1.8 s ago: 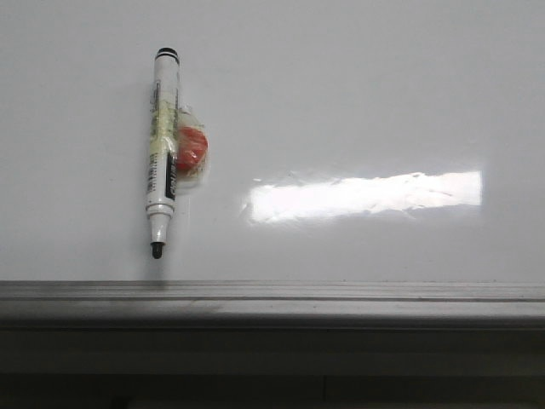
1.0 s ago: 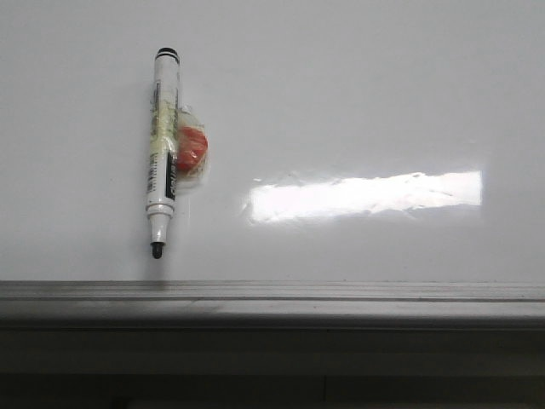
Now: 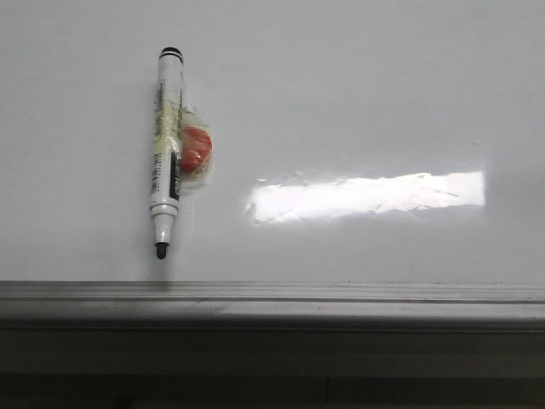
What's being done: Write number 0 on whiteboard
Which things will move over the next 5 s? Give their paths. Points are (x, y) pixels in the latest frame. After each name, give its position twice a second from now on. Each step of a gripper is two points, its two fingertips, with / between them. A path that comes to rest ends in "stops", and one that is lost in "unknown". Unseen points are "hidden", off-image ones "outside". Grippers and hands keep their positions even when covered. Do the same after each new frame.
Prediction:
white marker with taped red magnet: (172, 150) (172, 150) (171, 150) (170, 150) (179, 150) (190, 151) (217, 61) (184, 15) (169, 12) (158, 29) (148, 41)
left gripper: outside outside outside (181, 177)/(123, 194) (189, 198)/(140, 209) (199, 224)/(160, 228) (185, 171)/(173, 132) (132, 136)/(154, 88) (113, 138)/(139, 88) (102, 147)/(128, 98) (96, 140)/(114, 88)

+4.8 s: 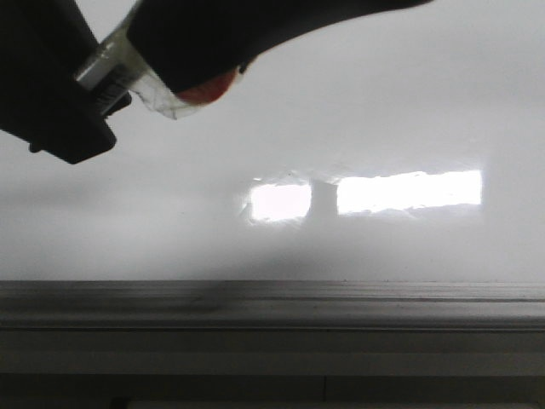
white marker with taped red magnet: (152, 41) (142, 42) (203, 51) hidden hidden hidden (404, 21) (388, 32) (371, 64) (379, 116) (422, 121)
left gripper: (95, 153)/(122, 104) (96, 120)/(102, 63) outside outside outside outside outside outside outside outside outside
right gripper: (152, 64)/(192, 47) (133, 57)/(175, 41) (203, 70)/(242, 53) outside outside outside (402, 30)/(421, 24) (387, 41)/(406, 35) (372, 73)/(392, 65) (384, 129)/(404, 115) (424, 134)/(443, 119)

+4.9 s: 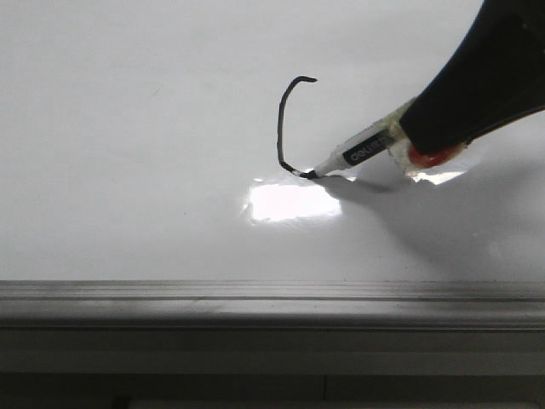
white marker with taped red magnet: (409, 126) (474, 101) (450, 68) (426, 35) (398, 14) (352, 20) (349, 23) hidden (285, 0) (241, 0) (207, 0)
right gripper: (410, 139)/(430, 124) (477, 114)/(496, 99) (453, 80)/(471, 67) (429, 45)/(446, 35) (400, 23)/(418, 14) (355, 29)/(374, 19) (350, 35)/(369, 24) outside outside outside outside

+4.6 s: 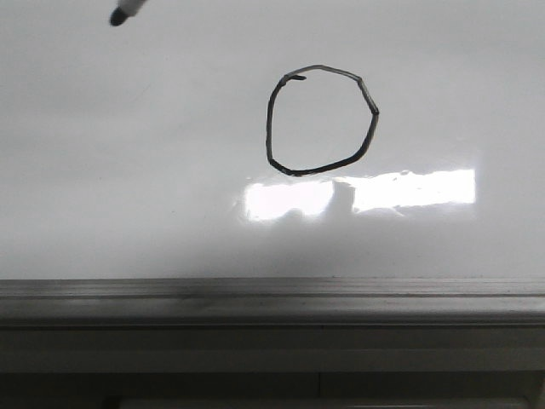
white marker with taped red magnet: (230, 0) (202, 0) (173, 0) (141, 0) (118, 0) hidden hidden hidden hidden (85, 0) (82, 0)
left gripper: outside outside outside outside outside outside (44, 9)/(34, 0) (74, 5)/(57, 0) (115, 6)/(84, 7) (138, 35)/(98, 42) (125, 58)/(90, 69)

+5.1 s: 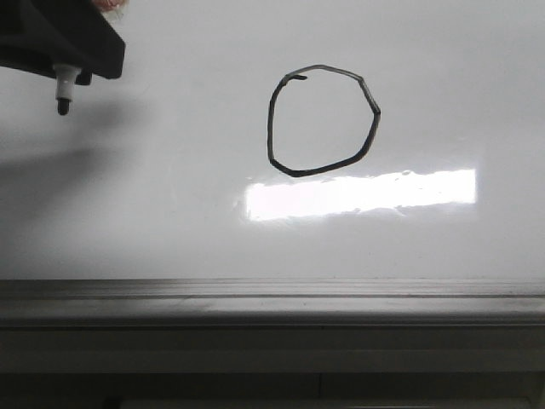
white marker with taped red magnet: (81, 0) (134, 47) (186, 94) (218, 122) (219, 121) (220, 121) (223, 121) (225, 121) (226, 121) stops
left gripper: (120, 62)/(87, 74) (185, 83)/(128, 100) (250, 104)/(170, 126) (289, 117)/(195, 141) outside outside outside outside outside outside outside

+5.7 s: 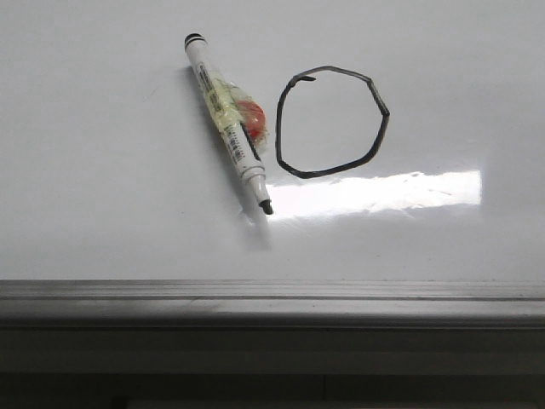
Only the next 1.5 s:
white marker with taped red magnet: (229, 122) (222, 122) (213, 121) (213, 121)

